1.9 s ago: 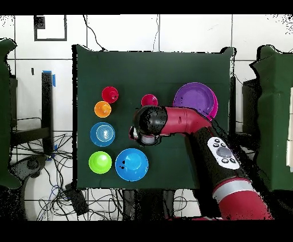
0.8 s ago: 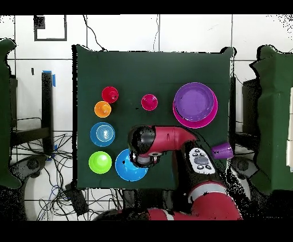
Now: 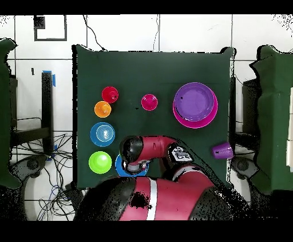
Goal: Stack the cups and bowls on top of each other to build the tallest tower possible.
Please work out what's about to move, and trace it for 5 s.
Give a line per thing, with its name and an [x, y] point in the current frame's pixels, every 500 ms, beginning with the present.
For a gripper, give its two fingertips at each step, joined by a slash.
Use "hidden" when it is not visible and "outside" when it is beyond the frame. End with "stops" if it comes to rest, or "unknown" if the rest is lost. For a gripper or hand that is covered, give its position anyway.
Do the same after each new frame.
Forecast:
large blue bowl: [132, 165] [135, 166] [137, 167] [138, 168] [137, 170] [139, 169] [140, 169] [142, 168] [143, 168] stops
robot gripper: [131, 162]/[136, 161] [133, 162]/[137, 159] [134, 161]/[138, 158] [135, 161]/[139, 157] [134, 160]/[137, 156] [136, 158]/[139, 154] [138, 158]/[141, 154] [139, 158]/[142, 154] [139, 157]/[142, 153] [141, 157]/[144, 153] [142, 157]/[145, 153]

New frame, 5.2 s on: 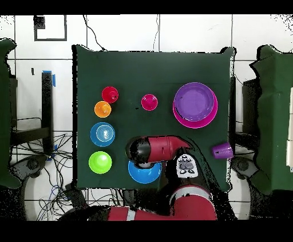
large blue bowl: [145, 168] [145, 168] [145, 168] [145, 168] [143, 168] [141, 168] [141, 169] [140, 169] [141, 167] [143, 166] [140, 161]
robot gripper: [142, 157]/[146, 153] [144, 157]/[147, 154] [145, 158]/[148, 155] [145, 159]/[149, 156] [145, 161]/[149, 158] [145, 163]/[149, 161] [145, 165]/[149, 163] [145, 166]/[149, 164] [147, 166]/[150, 164] [150, 166]/[152, 165] [148, 163]/[151, 163]

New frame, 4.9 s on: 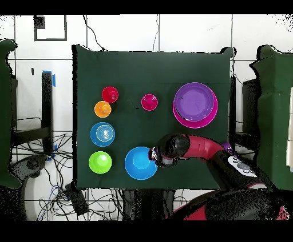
large blue bowl: [141, 163] [135, 153] [134, 148] [135, 144] [134, 142] [137, 138] [140, 135] [143, 134] [147, 130] [152, 122] [160, 113]
robot gripper: [149, 164]/[152, 164] [142, 157]/[145, 158] [143, 152]/[146, 154] [145, 148]/[147, 150] [144, 144]/[147, 146] [147, 138]/[150, 140] [152, 135]/[154, 137] [155, 134]/[158, 135] [159, 130]/[162, 131] [165, 121]/[167, 123] [173, 113]/[175, 114]

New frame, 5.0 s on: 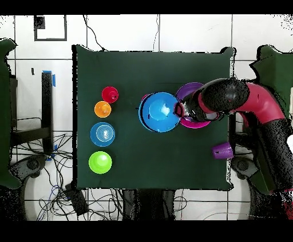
large blue bowl: [161, 112] [172, 105] [183, 103] [187, 106] [189, 108] [189, 109] [193, 107] [197, 105] [203, 104] [205, 103] [207, 104]
robot gripper: [174, 112]/[176, 113] [185, 107]/[187, 108] [195, 106]/[198, 107] [199, 107]/[201, 109] [200, 108]/[202, 110] [200, 108]/[202, 110] [204, 106]/[206, 108] [208, 104]/[211, 105] [214, 104]/[216, 105] [216, 102]/[218, 104] [217, 104]/[220, 105]

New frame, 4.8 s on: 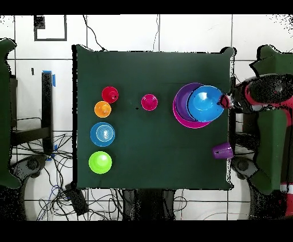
large blue bowl: [206, 104] [207, 105] [207, 106] [207, 107] [206, 107] [205, 108] [204, 110] [205, 111] [204, 111] stops
robot gripper: [217, 103]/[219, 105] [218, 105]/[220, 106] [218, 106]/[221, 107] [218, 107]/[220, 108] [216, 107]/[218, 109] [215, 109]/[218, 110] [216, 110]/[218, 112] [216, 111]/[218, 113] [215, 111]/[217, 113] stops

